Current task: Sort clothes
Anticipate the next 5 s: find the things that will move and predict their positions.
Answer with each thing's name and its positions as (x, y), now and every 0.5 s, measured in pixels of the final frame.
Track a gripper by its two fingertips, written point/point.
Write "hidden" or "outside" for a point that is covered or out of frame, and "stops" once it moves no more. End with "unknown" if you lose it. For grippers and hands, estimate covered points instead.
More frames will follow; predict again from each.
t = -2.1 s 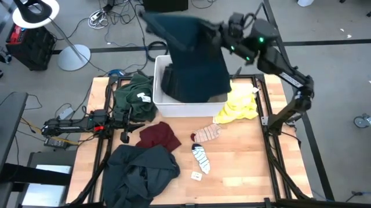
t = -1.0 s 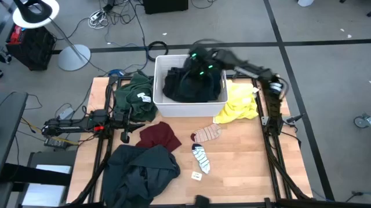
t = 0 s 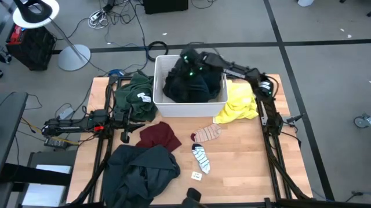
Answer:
pink striped sock: (206, 133) (206, 133) (206, 133) (206, 133) hidden (206, 133) (206, 133) (206, 134) (201, 133) (189, 115) (175, 91)
robot's right gripper: (174, 84)/(176, 81) (188, 76)/(192, 73) (197, 99)/(203, 94) (199, 130)/(205, 126) (194, 135)/(200, 133) (199, 135)/(208, 132) (205, 135)/(213, 131) (210, 134)/(212, 133) (205, 135)/(205, 135) (193, 114)/(193, 114) (178, 88)/(178, 88)

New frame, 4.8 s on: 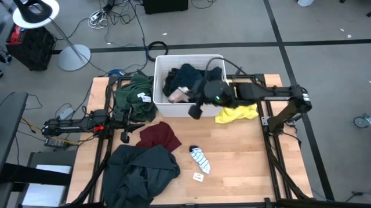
pink striped sock: (180, 95) (167, 84) (164, 85) hidden hidden hidden hidden hidden hidden hidden hidden
white and navy striped sock: (200, 159) (200, 159) (200, 159) (200, 159) (200, 159) (200, 159) (200, 159) (199, 158) (187, 147) (175, 132) (170, 106)
robot's right gripper: (186, 93)/(186, 93) (172, 82)/(172, 82) (167, 81)/(168, 79) (171, 83)/(174, 79) (180, 114)/(184, 106) (196, 142)/(200, 135) (199, 160)/(203, 154) (199, 158)/(201, 151) (189, 145)/(190, 144) (172, 129)/(172, 129) (165, 82)/(165, 82)

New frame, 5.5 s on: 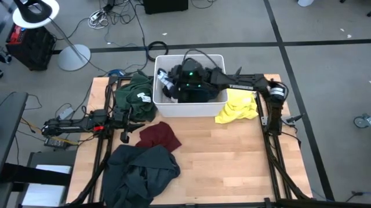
white and navy striped sock: (165, 80) (165, 88) (166, 97) stops
robot's left gripper: (145, 121)/(145, 125) (145, 121)/(145, 125) (145, 121)/(145, 125) (145, 121)/(145, 125) (145, 121)/(145, 125) (145, 121)/(145, 125) (145, 121)/(145, 125) (145, 121)/(145, 124) (139, 114)/(137, 116) (138, 118)/(137, 121) (142, 140)/(142, 144)
robot's right gripper: (166, 79)/(166, 78) (167, 87)/(169, 84) (164, 95)/(166, 90) (163, 131)/(163, 122) (167, 146)/(168, 135) (180, 140)/(183, 130) (216, 138)/(221, 131) (231, 148)/(236, 142) (227, 155)/(233, 150) (224, 155)/(229, 151) (209, 160)/(214, 157)

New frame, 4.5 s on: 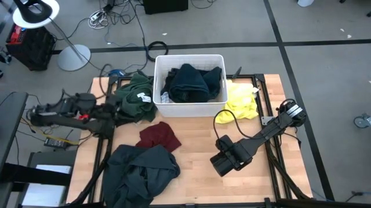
dark grey drawstring garment: (139, 174) (139, 174) (139, 174) (139, 174) (139, 174) (139, 174) (141, 170) (154, 159) (164, 136) (168, 110) (172, 83)
robot's left gripper: (138, 118)/(137, 121) (142, 140)/(142, 144) (144, 151)/(146, 154) (150, 156)/(154, 160) (151, 161)/(156, 165) (162, 163)/(162, 163) (168, 143)/(168, 143) (172, 122)/(172, 122) (174, 79)/(174, 79) (155, 7)/(155, 7) (160, 15)/(160, 15)
robot's right gripper: (224, 155)/(229, 151) (209, 160)/(214, 157) (229, 150)/(231, 148) (237, 141)/(238, 139) (238, 141)/(238, 140) (237, 143)/(238, 142) (238, 144)/(238, 142) (236, 145)/(236, 143) (234, 146)/(234, 145) (230, 144)/(231, 143) (228, 142)/(229, 141)

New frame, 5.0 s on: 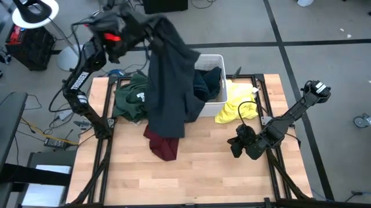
dark grey drawstring garment: (172, 83) (174, 98) stops
robot's left gripper: (160, 15)/(160, 15) (171, 60)/(171, 60) (186, 79)/(186, 79) (193, 86)/(194, 89) (186, 74)/(187, 78) (177, 74)/(179, 79) (171, 88)/(173, 94) (175, 114)/(176, 120) (158, 122)/(161, 126) (156, 120)/(160, 123) (162, 115)/(168, 122)

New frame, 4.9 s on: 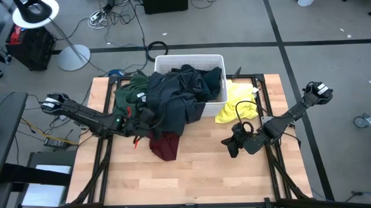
dark grey drawstring garment: (176, 98) (176, 99) (179, 99) (181, 93) (179, 83) (177, 82) (178, 87) (179, 88) (182, 87) stops
robot's left gripper: (161, 116)/(166, 122) (169, 117)/(173, 122) (182, 115)/(182, 115) (180, 73)/(180, 73) (167, 35)/(167, 35) (179, 71)/(179, 71) (188, 87)/(188, 87) (192, 90)/(192, 90) (191, 80)/(193, 84) (181, 76)/(183, 80) (172, 90)/(172, 90)
robot's right gripper: (222, 142)/(222, 142) (222, 143)/(222, 143) (222, 143)/(222, 143) (221, 141)/(221, 141) (220, 140)/(221, 140) (219, 136)/(219, 136) (216, 134)/(217, 134) (215, 133)/(215, 133) (215, 133)/(215, 133) (215, 139)/(215, 139) (215, 141)/(215, 140)

